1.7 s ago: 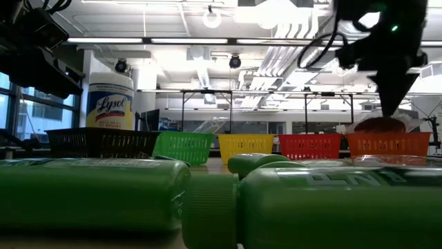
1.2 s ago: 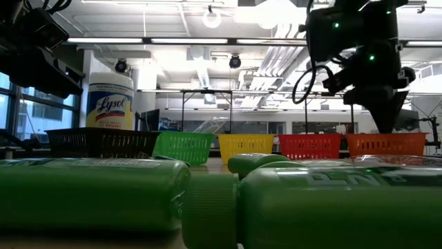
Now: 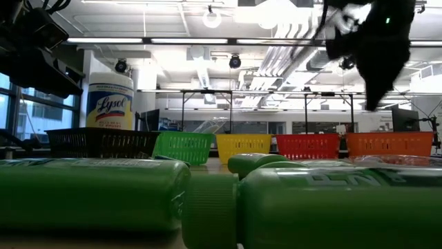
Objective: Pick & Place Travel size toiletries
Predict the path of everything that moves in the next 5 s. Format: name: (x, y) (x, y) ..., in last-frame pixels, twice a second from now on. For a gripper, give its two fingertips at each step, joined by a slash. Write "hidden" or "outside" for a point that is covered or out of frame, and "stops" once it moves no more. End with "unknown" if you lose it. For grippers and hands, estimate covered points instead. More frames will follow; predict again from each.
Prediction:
robot's left gripper: (79, 93)/(79, 93) (78, 93)/(78, 93) (79, 93)/(79, 93) (81, 93)/(81, 93) (81, 92)/(81, 92) (81, 92)/(81, 92) (81, 92)/(81, 92) (83, 88)/(83, 88) (103, 79)/(103, 79) (203, 45)/(186, 39) (277, 120)/(247, 119)
robot's right gripper: (370, 113)/(370, 112) outside/(321, 6) outside (364, 16)/(364, 16) (351, 34)/(351, 34) (352, 48)/(352, 48) (352, 52)/(352, 52) (353, 53)/(352, 53) (353, 53)/(353, 53) (355, 56)/(355, 57) (369, 61)/(369, 61)

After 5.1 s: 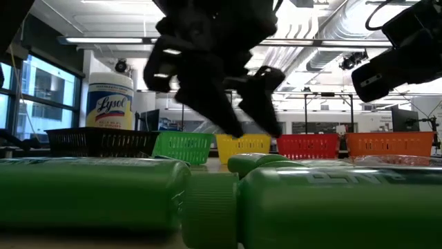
small green bottle: (259, 166) (252, 166) (251, 166) (246, 105) (187, 43) (134, 32) (114, 46) (112, 52) (111, 55) (125, 53) (159, 68)
robot's left gripper: (276, 128)/(244, 129) (276, 161)/(244, 169) (270, 173)/(244, 178) (255, 130)/(243, 130) (195, 21)/(185, 15) (140, 30)/(133, 23) (125, 48)/(119, 41) (122, 56)/(117, 50) (122, 57)/(117, 51) (132, 52)/(128, 47) (174, 57)/(173, 57)

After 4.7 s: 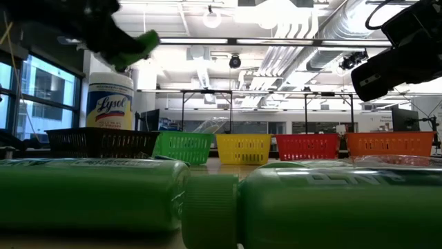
small green bottle: (135, 50) (175, 79) (216, 108) (233, 126) (239, 130) (242, 137) (245, 145) (247, 154) stops
robot's left gripper: (146, 55)/(144, 50) (191, 62)/(188, 64) (220, 105)/(214, 108) (240, 121)/(232, 126) (243, 127)/(235, 132) (247, 128)/(239, 134) (253, 132)/(242, 140) (255, 116)/(241, 127) (202, 7)/(196, 5) outside (106, 44)/(106, 44)
robot's right gripper: (369, 62)/(369, 62) (369, 62)/(369, 62) (369, 61)/(369, 61) (368, 57)/(368, 58) (368, 57)/(368, 57) (369, 57)/(369, 57) (368, 58)/(368, 58) (368, 63)/(368, 63) (369, 61)/(369, 61) (373, 58)/(373, 59) (361, 58)/(361, 58)

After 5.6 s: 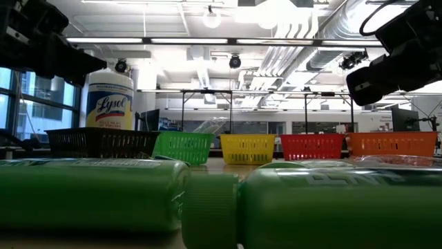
plastic-wrapped toothbrush: (399, 164) (399, 164) (399, 164) (399, 164) (399, 164) (399, 164) (399, 164) (399, 164) (399, 164) (396, 163) (382, 143)
robot's left gripper: (102, 66)/(102, 66) (102, 64)/(102, 64) (96, 62)/(96, 62) (98, 69)/(98, 69) (122, 49)/(122, 49) (131, 56)/(130, 55) (124, 61)/(123, 61) (124, 61)/(123, 60) (123, 61)/(122, 60) stops
robot's right gripper: (361, 74)/(361, 74) (360, 76)/(360, 76) (358, 71)/(358, 71) (358, 71)/(358, 71) (359, 71)/(359, 71) (352, 70)/(352, 70) (387, 70)/(387, 71) outside (433, 152)/(424, 153) (432, 186)/(424, 181) (417, 181)/(415, 181)

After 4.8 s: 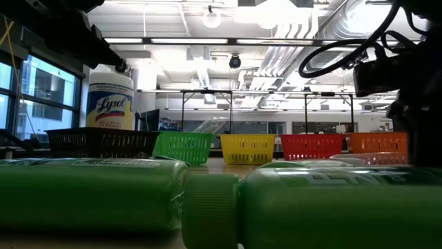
plastic-wrapped toothbrush: (391, 163) (368, 113) (372, 84) (375, 64) (380, 76) (380, 81) (379, 80) (379, 80) (365, 64) (323, 50) (275, 38)
robot's left gripper: (121, 61)/(120, 60) (120, 60)/(119, 60) (118, 64)/(117, 63) (114, 63)/(113, 62) (113, 65)/(112, 64) (113, 65)/(112, 64) (115, 62)/(114, 61) (112, 66)/(111, 66) (122, 48)/(120, 48) (138, 23)/(135, 20) (187, 8)/(179, 0)
robot's right gripper: (421, 184)/(419, 183) (367, 122)/(366, 122) (355, 36)/(353, 37) (369, 71)/(368, 72) (374, 83)/(373, 84) (372, 85)/(371, 86) (373, 87)/(371, 87) (374, 86)/(372, 87) (360, 64)/(359, 65) (320, 73)/(319, 74) (267, 44)/(267, 45)

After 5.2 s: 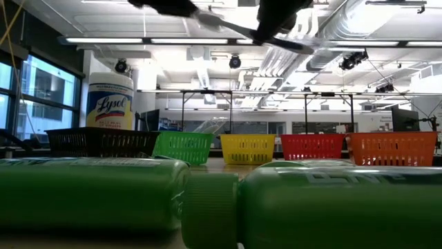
plastic-wrapped toothbrush: (256, 33) (249, 33) (243, 33) (240, 35) (238, 37) hidden hidden hidden hidden hidden hidden
robot's left gripper: (203, 15)/(198, 9) (229, 23)/(224, 14) (237, 30)/(232, 25) (234, 30)/(233, 30) (232, 32)/(231, 32) (228, 29)/(227, 28) outside outside outside outside outside
robot's right gripper: (257, 41)/(256, 42) (247, 42)/(247, 43) (242, 37)/(241, 38) (240, 40)/(240, 41) (238, 39)/(238, 41) outside/(250, 5) outside outside outside outside outside

